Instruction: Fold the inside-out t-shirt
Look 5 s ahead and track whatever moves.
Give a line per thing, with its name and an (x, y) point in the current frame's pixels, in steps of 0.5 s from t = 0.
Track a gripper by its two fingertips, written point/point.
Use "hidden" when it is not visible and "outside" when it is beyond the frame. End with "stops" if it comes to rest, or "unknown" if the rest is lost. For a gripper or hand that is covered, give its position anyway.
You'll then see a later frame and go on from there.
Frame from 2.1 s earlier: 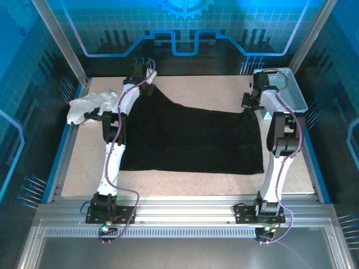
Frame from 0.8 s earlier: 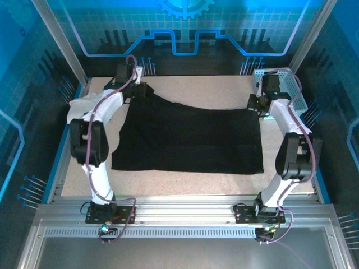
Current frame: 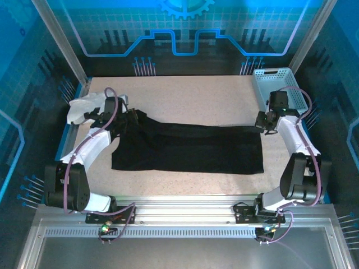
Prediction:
robot's left gripper: (134, 115)/(134, 115) (133, 127)/(133, 127) (134, 136)/(134, 136) (137, 136)/(137, 136) (137, 136)/(137, 136) (132, 141)/(137, 138) (120, 141)/(131, 136) (113, 143)/(124, 135) (111, 144)/(122, 135) (112, 147)/(126, 137) (120, 145)/(136, 136)
robot's right gripper: (263, 124)/(263, 124) (262, 138)/(262, 138) (224, 128)/(233, 127) (149, 154)/(156, 146) (153, 150)/(153, 150) (157, 154)/(157, 154) (163, 160)/(166, 154) (149, 152)/(150, 150) (137, 164)/(139, 160) (152, 154)/(156, 149) (160, 155)/(164, 151)

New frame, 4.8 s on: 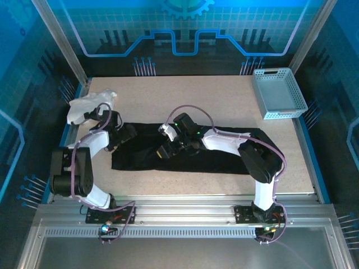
black t-shirt with floral print: (187, 148) (190, 149) (191, 149) (162, 141) (147, 136) (161, 138) stops
robot's left gripper: (116, 144)/(132, 134) (132, 145)/(146, 138) (143, 143)/(143, 143) (108, 122)/(109, 122) (132, 116)/(133, 116) (178, 128)/(193, 130) (162, 142)/(175, 140) (173, 148)/(179, 147) (180, 150)/(180, 150) (196, 146)/(196, 146) (186, 140)/(197, 140)
robot's right gripper: (158, 153)/(163, 149) (160, 154)/(165, 150) (168, 152)/(172, 148) (195, 140)/(201, 138) (207, 139)/(215, 137) (213, 142)/(221, 141) (190, 129)/(198, 129) (187, 125)/(194, 125) (191, 124)/(196, 124) (193, 116)/(194, 116) (202, 118)/(209, 118)

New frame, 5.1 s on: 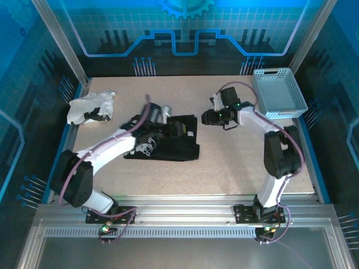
black t-shirt with floral print: (162, 138) (170, 142) (177, 146) (179, 147) (179, 147) (179, 146) (181, 128) (185, 83) (184, 118) (184, 140) (185, 142)
robot's left gripper: (173, 132)/(183, 130) (141, 129)/(150, 122) (165, 158)/(175, 155) (157, 116)/(169, 111) (164, 119)/(175, 115) (171, 121)/(173, 121) (172, 110)/(172, 110) (166, 71)/(167, 71) (167, 134)/(168, 133) (162, 138)/(164, 136) (152, 140)/(164, 135)
robot's right gripper: (202, 121)/(209, 122) (178, 156)/(183, 155) (200, 126)/(207, 126) (205, 121)/(217, 121) (201, 125)/(211, 126) (200, 126)/(202, 126) (200, 112)/(201, 112) (206, 71)/(207, 71) (204, 129)/(204, 129) (199, 128)/(201, 129) (205, 128)/(214, 127)

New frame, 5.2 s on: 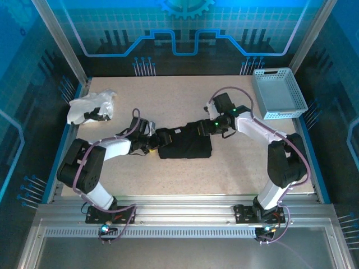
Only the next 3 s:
black t-shirt with floral print: (185, 142) (183, 141) (179, 137) (126, 110) (107, 99) (98, 101) (98, 101)
robot's left gripper: (157, 147)/(169, 141) (164, 143)/(168, 141) (164, 129)/(164, 129) (119, 94)/(120, 94) (92, 81)/(94, 81) (68, 85)/(83, 89) (85, 114)/(105, 105)
robot's right gripper: (201, 131)/(210, 130) (199, 133)/(207, 132) (203, 134)/(211, 133) (203, 132)/(211, 132) (203, 132)/(211, 131) (205, 133)/(214, 133) (228, 124)/(249, 121)

